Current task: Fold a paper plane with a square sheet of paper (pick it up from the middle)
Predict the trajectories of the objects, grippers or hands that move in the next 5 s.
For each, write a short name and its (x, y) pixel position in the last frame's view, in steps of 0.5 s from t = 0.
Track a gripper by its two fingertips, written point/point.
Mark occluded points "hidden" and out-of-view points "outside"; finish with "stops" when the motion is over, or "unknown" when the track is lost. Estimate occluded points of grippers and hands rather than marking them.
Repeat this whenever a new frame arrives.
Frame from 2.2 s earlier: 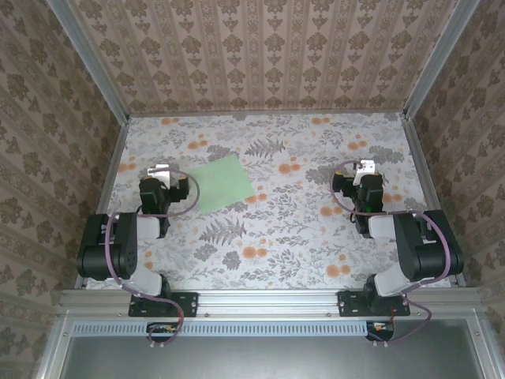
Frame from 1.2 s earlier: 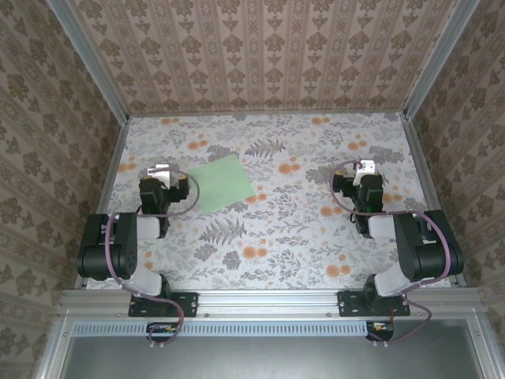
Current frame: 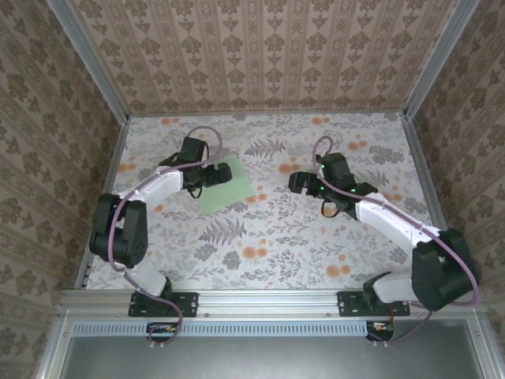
green square paper: (220, 183) (230, 187) (244, 193) (256, 197) (256, 197) (269, 207) (278, 214) stops
robot's left gripper: (202, 183)/(225, 176) (215, 196)/(236, 189) (246, 209)/(267, 203) (213, 183)/(231, 170) (179, 197)/(197, 180) stops
robot's right gripper: (293, 181)/(318, 185) (279, 187)/(303, 192) (287, 190)/(313, 196) (267, 192)/(289, 196) (228, 209)/(250, 209) (247, 226)/(270, 223) (258, 221)/(284, 213) (270, 217)/(294, 208) (270, 219)/(291, 212) (272, 218)/(290, 212) (268, 214)/(292, 206)

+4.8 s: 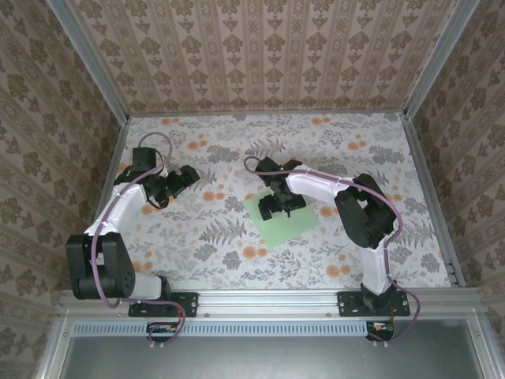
green square paper: (279, 214) (279, 214) (276, 213) (255, 207) (258, 209) (264, 209) (263, 208) (267, 208) stops
robot's left gripper: (176, 195)/(196, 180) (177, 196)/(196, 180) (184, 203)/(203, 187) (199, 205)/(216, 191) (213, 207)/(229, 194) (233, 210)/(245, 201) (246, 207)/(252, 202) (256, 204)/(257, 204) (259, 201)/(259, 201) (256, 203)/(261, 199) (229, 190)/(245, 180)
robot's right gripper: (270, 216)/(293, 208) (269, 216)/(290, 209) (273, 215)/(286, 213) (250, 202)/(258, 204) (261, 206)/(274, 211) (266, 206)/(281, 211) (266, 204)/(281, 209) (268, 203)/(283, 208) (272, 207)/(286, 212) (276, 211)/(286, 214) (275, 211)/(287, 215)

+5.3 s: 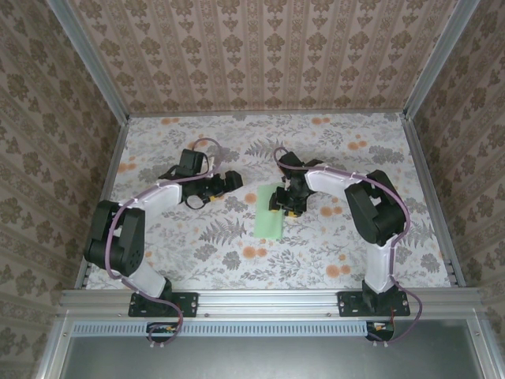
robot's left gripper: (222, 193)/(241, 185) (224, 196)/(242, 188) (236, 196)/(250, 189) (244, 199)/(257, 193) (247, 201)/(259, 196) (252, 204)/(260, 200) (258, 204)/(263, 202) (260, 208)/(263, 206) (259, 210)/(260, 209) stops
robot's right gripper: (274, 213)/(287, 216) (274, 214)/(288, 217) (274, 214)/(288, 217) (274, 215)/(288, 218) (274, 215)/(288, 218) (274, 215)/(288, 218) (274, 215)/(288, 218) (274, 215)/(288, 218) (273, 214)/(288, 218) (278, 211)/(296, 215) (268, 204)/(268, 204)

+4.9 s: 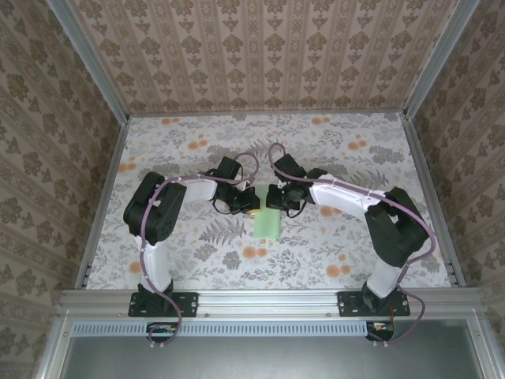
robot's right gripper: (270, 205)/(272, 205) (268, 207)/(268, 207) (272, 210)/(273, 210) (282, 208)/(282, 208) (271, 206)/(271, 206) (283, 199)/(283, 199) (273, 197)/(273, 197) (286, 186)/(286, 186) (274, 191)/(275, 191) (291, 181)/(291, 181) (271, 214)/(271, 214)

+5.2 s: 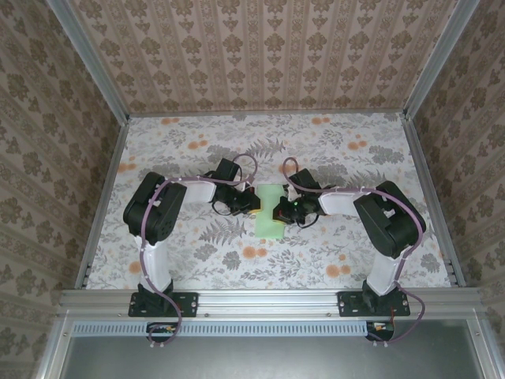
green square paper: (270, 210) (270, 210) (270, 210) (270, 210) (263, 214) (256, 217) stops
robot's left gripper: (259, 213)/(259, 213) (259, 213)/(259, 213) (259, 213)/(259, 213) (259, 213)/(259, 213) (257, 212)/(257, 212) (246, 215)/(246, 215) (255, 209)/(256, 209) (255, 213)/(256, 213) (255, 214)/(255, 214) (255, 212)/(255, 212) (253, 218)/(254, 218)
robot's right gripper: (273, 219)/(273, 219) (275, 225)/(275, 225) (274, 223)/(274, 223) (274, 233)/(274, 233) (284, 240)/(284, 240) (265, 212)/(265, 212) (262, 215)/(262, 215) (262, 219)/(263, 219) (264, 232)/(264, 232) (270, 235)/(270, 235) (262, 204)/(262, 204)

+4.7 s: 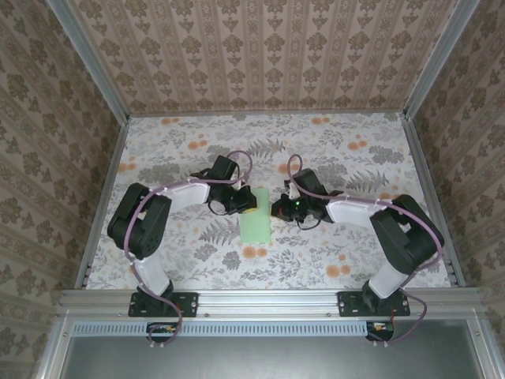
robot's left gripper: (255, 208)/(256, 208) (253, 221)/(254, 221) (252, 224)/(252, 224) (252, 224)/(252, 224) (240, 214)/(248, 210) (226, 227)/(241, 218) (230, 234)/(245, 222) (235, 234)/(247, 224) (239, 233)/(246, 226) (239, 234)/(245, 228) (240, 231)/(247, 225)
robot's right gripper: (270, 214)/(270, 214) (259, 204)/(260, 204) (259, 201)/(259, 202) (263, 186)/(263, 186) (262, 193)/(266, 195) (257, 214)/(262, 215) (259, 215)/(263, 217) (259, 215)/(263, 217) (257, 215)/(261, 216) (257, 219)/(261, 220) (258, 228)/(261, 228)

